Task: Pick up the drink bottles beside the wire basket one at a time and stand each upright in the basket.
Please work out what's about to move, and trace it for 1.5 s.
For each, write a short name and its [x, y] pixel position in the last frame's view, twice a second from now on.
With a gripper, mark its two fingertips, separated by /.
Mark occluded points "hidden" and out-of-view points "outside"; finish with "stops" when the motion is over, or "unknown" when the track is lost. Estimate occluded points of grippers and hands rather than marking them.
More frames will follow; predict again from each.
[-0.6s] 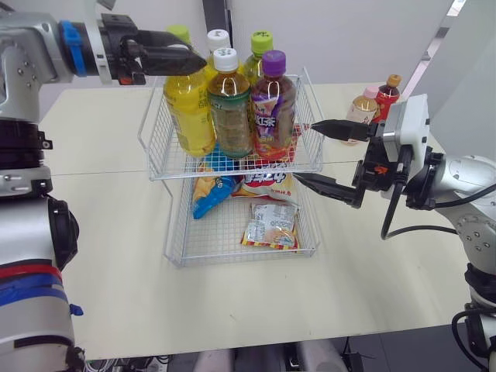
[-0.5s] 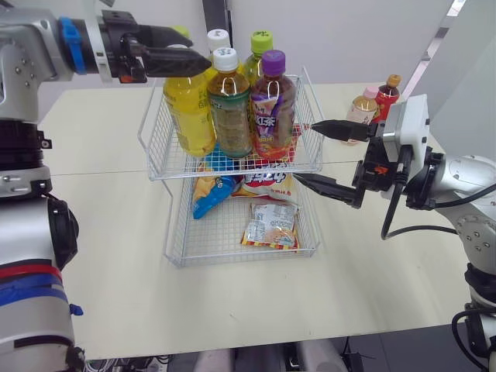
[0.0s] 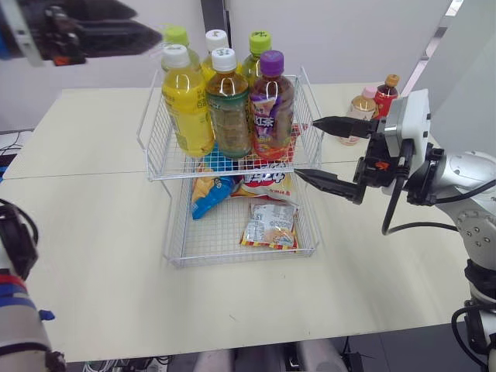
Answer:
left gripper: [163, 36]/[137, 13] [134, 57]/[108, 35] [110, 132]/[74, 117] [95, 177]/[54, 167]
right gripper: [312, 123]/[294, 170] [356, 76]/[336, 136] [409, 102]/[380, 145] [441, 117]/[407, 151]

